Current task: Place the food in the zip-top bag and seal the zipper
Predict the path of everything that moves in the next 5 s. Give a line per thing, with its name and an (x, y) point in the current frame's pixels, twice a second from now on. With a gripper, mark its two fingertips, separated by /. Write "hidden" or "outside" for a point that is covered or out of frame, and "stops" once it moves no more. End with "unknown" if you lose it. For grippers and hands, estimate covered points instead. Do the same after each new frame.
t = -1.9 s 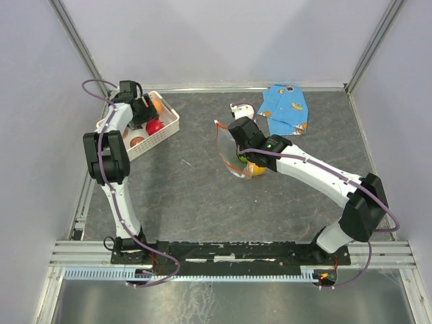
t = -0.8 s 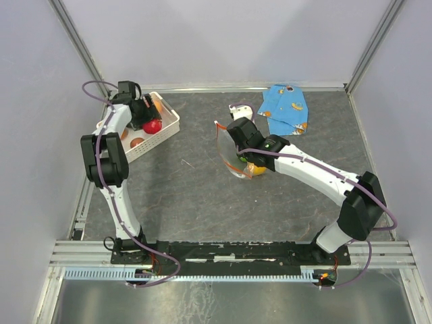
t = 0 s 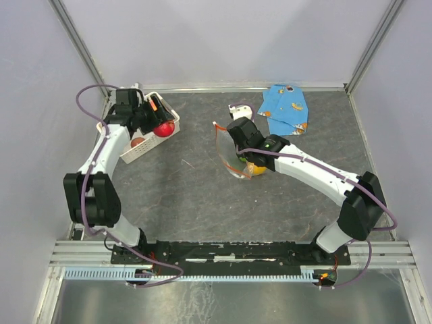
red apple: (163, 128) (187, 141) (205, 145) (214, 148) (211, 156) (214, 153) (208, 156) (209, 154) (209, 158) (225, 163) (233, 165)
robot's left gripper: (159, 127)/(173, 118) (185, 139)/(199, 133) (205, 138)/(218, 132) (209, 143)/(223, 137) (203, 155)/(218, 149) (207, 147)/(224, 141) (199, 151)/(217, 146) (200, 149)/(219, 144) (200, 153)/(219, 148) (201, 149)/(219, 143) (188, 152)/(208, 145)
robot's right gripper: (244, 145)/(244, 145) (241, 141)/(241, 141) (239, 140)/(239, 140) (236, 142)/(236, 142) (234, 144)/(234, 144) (230, 147)/(230, 147) (229, 147)/(229, 147) (227, 147)/(227, 147) stops

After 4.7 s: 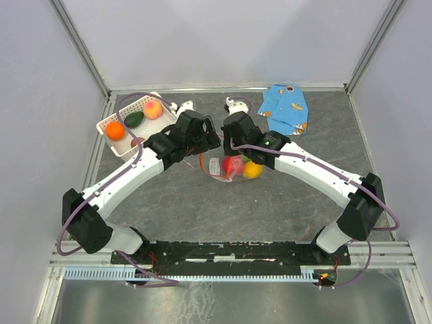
clear zip-top bag: (232, 157) (232, 156) (232, 155) (234, 151) (233, 150) (239, 151) (244, 152) (238, 148) stops
red apple: (233, 165) (233, 165) (233, 165) (235, 162) (234, 161) (243, 161) (251, 162) (238, 161) stops
yellow lemon: (252, 169) (251, 170) (251, 170) (252, 170) (248, 170) (257, 168) (265, 165) (251, 167) stops
small green toy watermelon: (245, 156) (246, 156) (246, 156) hidden hidden (238, 150) hidden (238, 148) stops
robot's left gripper: (200, 146)/(219, 140) (191, 164)/(207, 158) (206, 159)/(207, 159) (200, 145)/(213, 141) (215, 154)/(216, 154) (212, 130)/(213, 130) (185, 129)/(199, 125) (148, 130)/(163, 119) (125, 141)/(140, 130) (131, 150)/(146, 141) (134, 152)/(147, 144)
robot's right gripper: (225, 146)/(225, 146) (227, 145)/(227, 145) (232, 144)/(232, 144) (243, 137)/(243, 137) (243, 138)/(243, 138) (253, 130)/(253, 130) (255, 129)/(255, 129) (253, 129)/(253, 129) (252, 134)/(252, 134) (254, 136)/(254, 136) (254, 137)/(254, 137)

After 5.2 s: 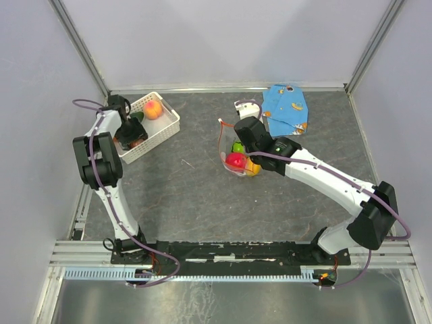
clear zip-top bag: (239, 150) (239, 150) (238, 152) (237, 153) (237, 155) (236, 156) (234, 157) (232, 158) (232, 158) (233, 159) (231, 155)
red apple: (236, 162) (236, 162) (234, 164) (234, 164) (234, 166) (235, 166) (235, 167) (234, 168) (234, 169) (236, 171) (229, 168)
brown round fruit: (136, 142) (138, 132) (175, 140) (205, 144) (220, 151) (219, 154) (218, 157) (218, 162) (220, 167) (223, 171) (226, 164)
yellow lemon: (251, 167) (251, 167) (251, 167) (251, 167) (253, 168) (254, 170) (254, 172) (252, 174) (252, 174) (255, 173) (245, 174)
small green toy watermelon: (239, 148) (239, 148) (238, 149) (238, 150) (239, 151) (245, 155) (247, 157) (246, 159) (246, 160) (246, 160) (238, 157)
robot's left gripper: (135, 150)/(147, 142) (134, 135)/(147, 127) (172, 141)/(187, 137) (205, 142)/(220, 140) (220, 148)/(235, 147) (214, 154)/(229, 151) (208, 152)/(225, 148) (201, 151)/(220, 147) (191, 153)/(212, 148) (202, 173)/(209, 172) (213, 141)/(213, 141)
robot's right gripper: (254, 137)/(254, 137) (253, 137)/(253, 137) (250, 140)/(250, 140) (246, 142)/(246, 142) (244, 141)/(244, 141) (241, 142)/(241, 142) (237, 144)/(237, 144) (234, 146)/(234, 146) (234, 146)/(234, 146) (234, 146)/(234, 146) (244, 139)/(244, 139)

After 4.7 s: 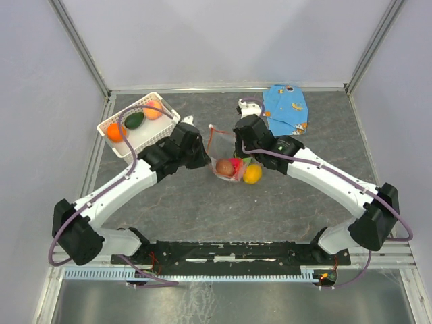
clear zip-top bag: (234, 156) (228, 153) (224, 150) (230, 148) (236, 146) (240, 146) stops
red apple: (234, 168) (224, 167) (214, 166) (221, 163) (230, 162) (237, 162) stops
brown round fruit: (225, 167) (228, 162) (231, 157) (239, 157) (248, 155) (253, 153) stops
orange: (116, 132) (116, 132) (116, 132) hidden hidden (116, 132) (117, 132) (119, 132) (122, 133) (126, 133) (133, 125)
yellow lemon: (252, 173) (238, 175) (224, 177) (233, 174) (243, 173) (252, 171) stops
small green toy watermelon: (244, 159) (231, 156) (219, 152) (229, 150) (236, 148) (240, 148) stops
robot's left gripper: (209, 160)/(209, 160) (213, 144)/(213, 144) (208, 147)/(208, 147) (177, 136)/(191, 130) (147, 127)/(164, 116) (110, 132)/(127, 121) (103, 129)/(122, 122) (110, 135)/(128, 130) (115, 138)/(131, 133) (121, 140)/(136, 133) (125, 130)/(140, 121)
robot's right gripper: (238, 146)/(238, 146) (246, 138)/(246, 138) (248, 139)/(248, 139) (251, 134)/(251, 134) stops

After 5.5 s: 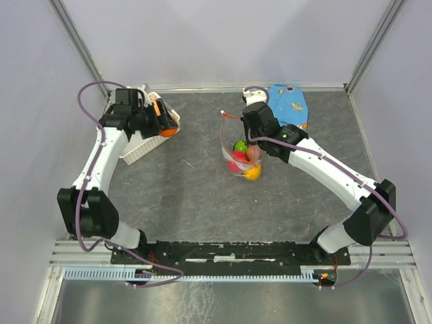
clear zip-top bag: (242, 146) (240, 147) (239, 150) (238, 155) (238, 155) (238, 155) (238, 156) (234, 153) (227, 148) (229, 150) (236, 148)
red apple: (237, 162) (236, 162) (236, 165) (235, 170) (234, 168) (237, 169) (240, 169) (231, 167) (215, 164) (218, 165) (229, 163)
orange: (167, 127) (191, 126) (216, 126) (223, 133) (222, 142) (225, 152) (228, 162) (228, 161) (228, 158) (236, 157) (246, 155)
yellow lemon: (252, 171) (252, 171) (252, 172) (252, 173) (252, 173) (255, 172) (257, 171) (246, 171) (226, 172) (231, 175) (244, 174)
small green toy watermelon: (241, 148) (240, 148) (238, 150) (233, 154) (236, 151) (238, 151) (239, 150) (232, 149) (220, 147) (220, 149) (228, 148)
robot's left gripper: (161, 132)/(176, 126) (185, 134)/(199, 131) (213, 127)/(226, 132) (219, 134)/(231, 145) (216, 142)/(230, 153) (212, 139)/(230, 149) (200, 146)/(220, 148) (208, 162)/(212, 162) (216, 144)/(216, 144) (214, 148)/(214, 148) (199, 133)/(210, 130)
robot's right gripper: (251, 132)/(251, 132) (248, 134)/(248, 134) (245, 135)/(245, 135) (243, 135)/(243, 135) (243, 135)/(243, 135) (242, 135)/(242, 135) (243, 135)/(243, 135) (243, 135)/(243, 135) (248, 133)/(248, 133) (252, 134)/(252, 134) (254, 132)/(254, 132)

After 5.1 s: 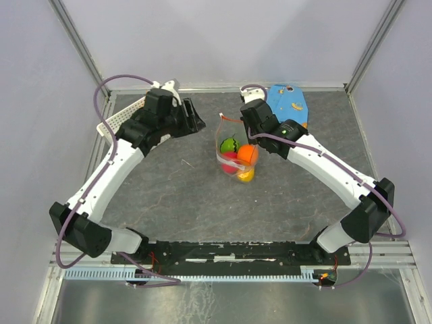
clear zip-top bag: (237, 148) (239, 150) (242, 150) (243, 150) (244, 151) (244, 151) (244, 152) (245, 155) stops
red apple: (231, 163) (234, 164) (236, 164) stops
orange: (248, 155) (250, 155) (252, 156) stops
dark green avocado: hidden (136, 120) (137, 120) (138, 121) (140, 121) (138, 120) (149, 123) (187, 121) (217, 136) (233, 147) (229, 148)
yellow lemon: (246, 173) (250, 173) (252, 173) (252, 173) (252, 173) (252, 173) (254, 173) (262, 171) stops
robot's left gripper: (190, 128)/(204, 125) (144, 122)/(163, 114) (128, 121)/(147, 117) (133, 123)/(149, 121) (137, 125)/(149, 123) (131, 118)/(145, 114) (143, 125)/(156, 121) (182, 127)/(195, 130) (218, 142)/(229, 149) (230, 157)/(242, 157) (227, 148)/(241, 144)
robot's right gripper: (254, 132)/(254, 132) (255, 131)/(255, 131) (255, 134)/(255, 134) (256, 135)/(256, 135) (260, 139)/(260, 139) (260, 137)/(260, 137) (259, 136)/(259, 136) (254, 134)/(254, 134) (251, 136)/(251, 136) (248, 135)/(248, 135) (247, 136)/(247, 136)

